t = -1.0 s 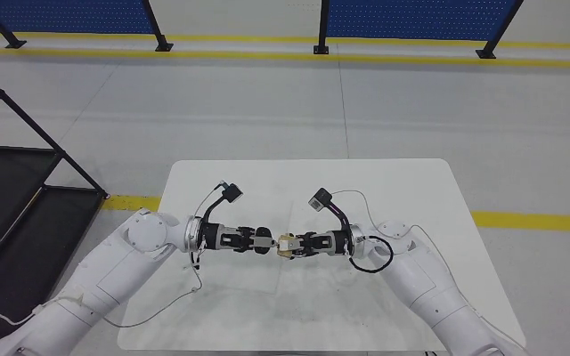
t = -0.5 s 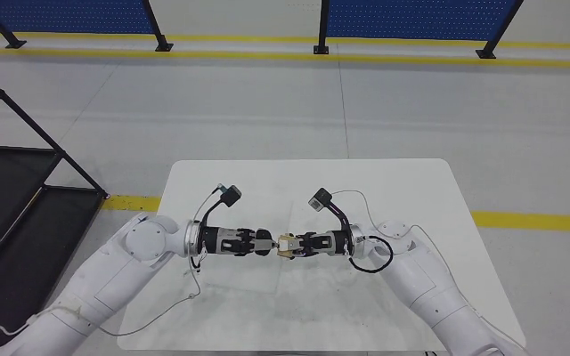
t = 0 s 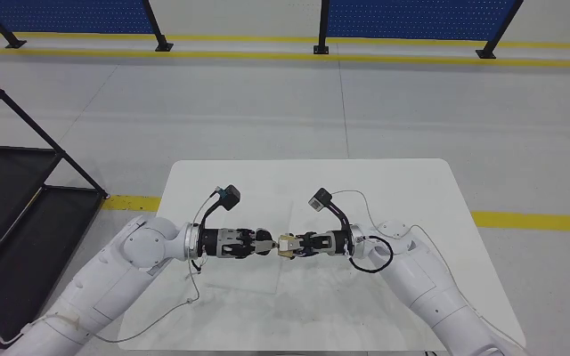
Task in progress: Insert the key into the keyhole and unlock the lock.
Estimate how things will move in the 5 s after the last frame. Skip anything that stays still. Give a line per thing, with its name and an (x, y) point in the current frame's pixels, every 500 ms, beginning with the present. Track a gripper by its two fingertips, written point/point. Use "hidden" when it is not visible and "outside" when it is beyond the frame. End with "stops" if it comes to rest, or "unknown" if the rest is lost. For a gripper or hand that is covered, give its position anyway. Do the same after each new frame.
brass padlock: (291, 246) (291, 246) (291, 246) (291, 246) (291, 246) (291, 246) (291, 246) (291, 246) (291, 246) (295, 244) (306, 239)
small silver key: (277, 246) (278, 246) (278, 247) (278, 247) (278, 247) (278, 247) (278, 247) (278, 247) (277, 248) (282, 246) (294, 240)
robot's left gripper: (274, 244)/(274, 244) (274, 244)/(274, 245) (276, 244)/(276, 245) (275, 242)/(275, 243) (276, 245)/(276, 246) (276, 248)/(276, 249) (277, 250)/(277, 250) (276, 249)/(276, 249) (238, 215)/(257, 248) (180, 204)/(214, 248) (179, 204)/(214, 248)
robot's right gripper: (278, 247)/(278, 247) (278, 247)/(278, 247) (278, 247)/(278, 247) (278, 247)/(278, 247) (278, 247)/(278, 247) (278, 247)/(278, 247) (278, 247)/(278, 247) (278, 247)/(278, 247) (278, 247)/(278, 247) (278, 247)/(278, 247) (292, 235)/(293, 235)

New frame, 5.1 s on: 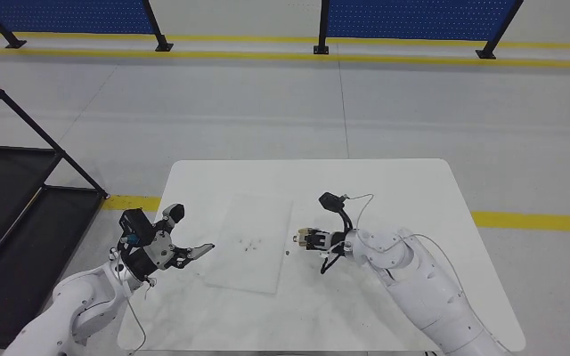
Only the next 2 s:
brass padlock: (308, 239) (317, 249) (319, 250) (313, 258) (310, 263)
small silver key: (297, 239) (309, 252) (311, 254) (314, 251) (316, 249)
robot's right gripper: (297, 237)/(298, 238) (309, 252)/(310, 252) (314, 253)/(315, 253) (302, 246)/(336, 253) (306, 226)/(348, 225)

